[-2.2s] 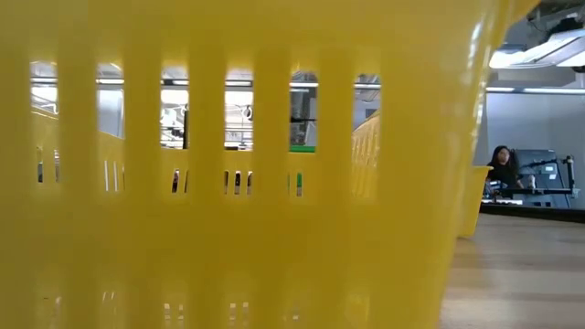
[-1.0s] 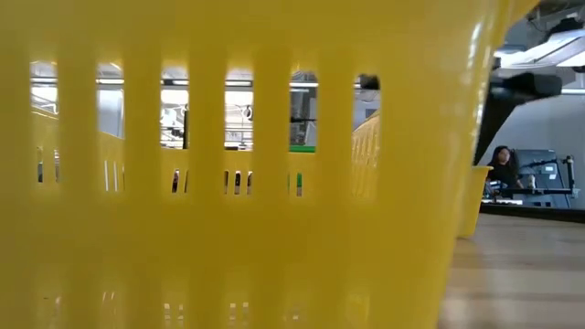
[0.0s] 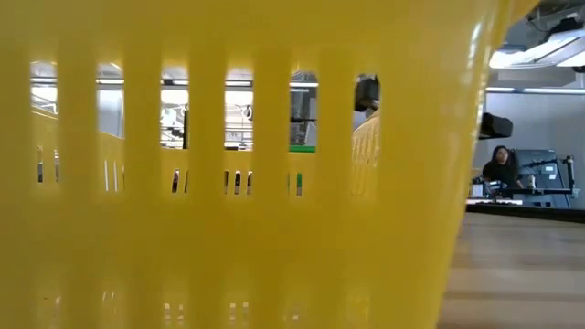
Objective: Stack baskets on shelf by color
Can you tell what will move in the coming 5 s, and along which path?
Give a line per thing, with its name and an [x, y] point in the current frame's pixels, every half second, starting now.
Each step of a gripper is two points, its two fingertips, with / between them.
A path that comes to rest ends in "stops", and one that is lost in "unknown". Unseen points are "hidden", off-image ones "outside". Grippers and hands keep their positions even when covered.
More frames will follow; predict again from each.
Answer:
yellow slotted basket: [411, 199] [387, 196] [344, 190] [316, 188] [309, 190] [261, 194] [261, 194] [261, 194] [261, 194] [267, 173] [276, 146]
left gripper: outside outside outside outside outside outside [119, 89]/[142, 87] [160, 122]/[188, 123] [186, 149]/[207, 149] [203, 140]/[217, 139] [219, 123]/[228, 120]
right gripper: [425, 185]/[437, 186] [410, 182]/[421, 184] [374, 174]/[383, 176] [348, 170]/[358, 172] [343, 172]/[352, 174] [334, 164]/[354, 166] outside outside outside outside outside

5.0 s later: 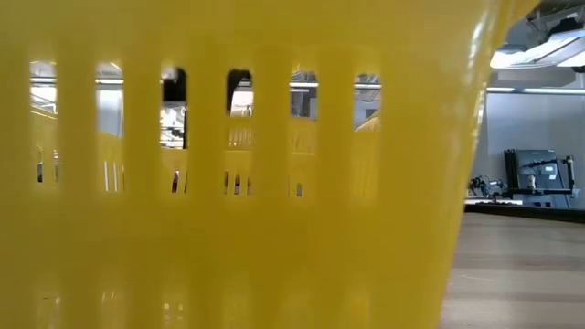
yellow slotted basket: [276, 146] [283, 53] [282, 74] [280, 135] [283, 162] [283, 168] stops
left gripper: [219, 123]/[228, 120] outside outside [227, 129]/[233, 129] [239, 155]/[245, 155] [243, 163]/[250, 163] [245, 158]/[254, 158] [248, 154]/[259, 154] [254, 154]/[265, 154] [255, 155]/[266, 155] [254, 159]/[265, 159]

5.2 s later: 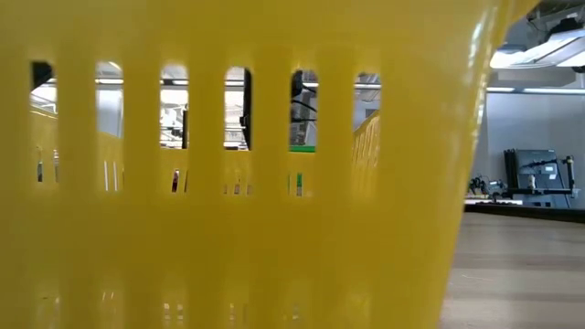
left gripper: [253, 160]/[264, 160] [256, 158]/[267, 158] [252, 158]/[263, 158] [251, 159]/[262, 159] [250, 160]/[261, 160] [248, 160]/[259, 160] [245, 156]/[256, 156] [242, 136]/[249, 136] [239, 116]/[243, 116] outside outside

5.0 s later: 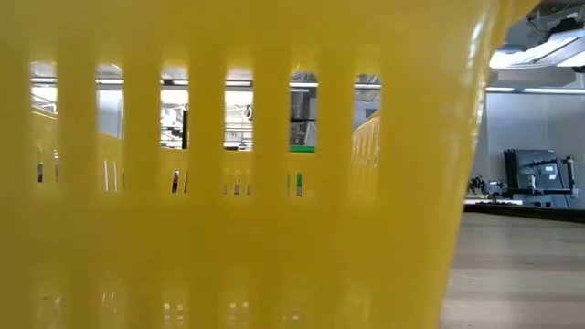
left gripper: outside outside outside outside [57, 87]/[82, 91] [59, 97]/[82, 99] [68, 113]/[93, 114] [73, 115]/[98, 115] [76, 109]/[99, 108] [73, 106]/[95, 104] [54, 109]/[79, 108]

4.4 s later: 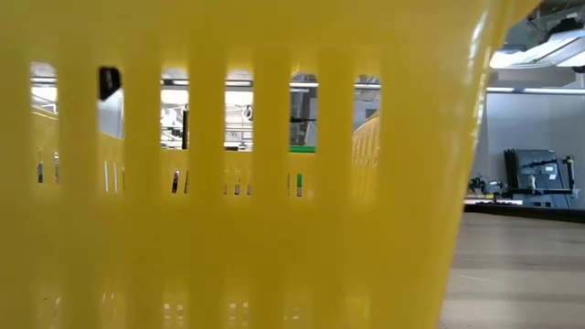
yellow slotted basket: hidden hidden hidden hidden hidden [44, 178] [44, 178] [44, 178] [44, 178] [50, 178] [69, 174]
left gripper: [78, 105]/[100, 102] [59, 108]/[84, 107] [40, 111]/[68, 111] [52, 127]/[80, 128] [64, 142]/[92, 145] [70, 146]/[95, 149] [66, 135]/[87, 133] [64, 142]/[90, 144] [40, 142]/[80, 149] [51, 147]/[76, 152] [75, 147]/[88, 149]

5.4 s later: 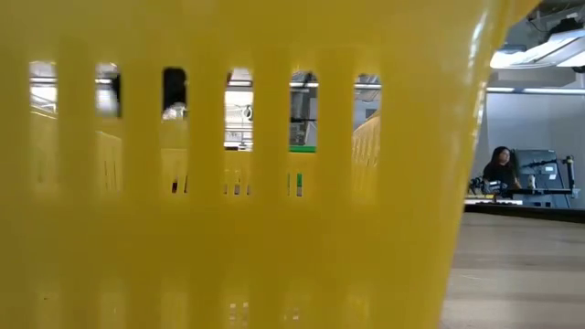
yellow slotted basket: [123, 157] hidden [249, 60] [260, 122] [258, 125] [258, 130] [258, 147] stops
left gripper: [137, 130]/[146, 130] outside outside [229, 117]/[236, 117] [228, 118]/[236, 117] [231, 123]/[238, 122] [229, 137]/[237, 137] [227, 136]/[235, 135] [225, 135]/[233, 134] [223, 135]/[232, 133] [220, 135]/[232, 133]

